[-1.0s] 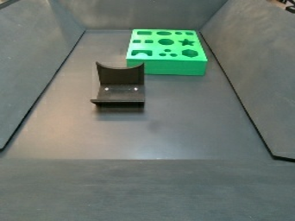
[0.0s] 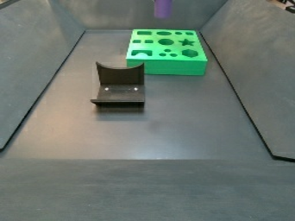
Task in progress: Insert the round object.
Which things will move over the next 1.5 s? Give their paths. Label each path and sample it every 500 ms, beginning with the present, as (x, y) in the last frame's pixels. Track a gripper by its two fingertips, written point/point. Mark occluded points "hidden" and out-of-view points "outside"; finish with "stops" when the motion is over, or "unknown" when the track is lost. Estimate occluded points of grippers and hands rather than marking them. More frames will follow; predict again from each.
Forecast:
purple cylinder: (163, 0) (164, 15) (165, 27) (165, 35)
robot gripper: outside (155, 23)/(175, 23) (156, 29)/(174, 29) (156, 38)/(174, 37)

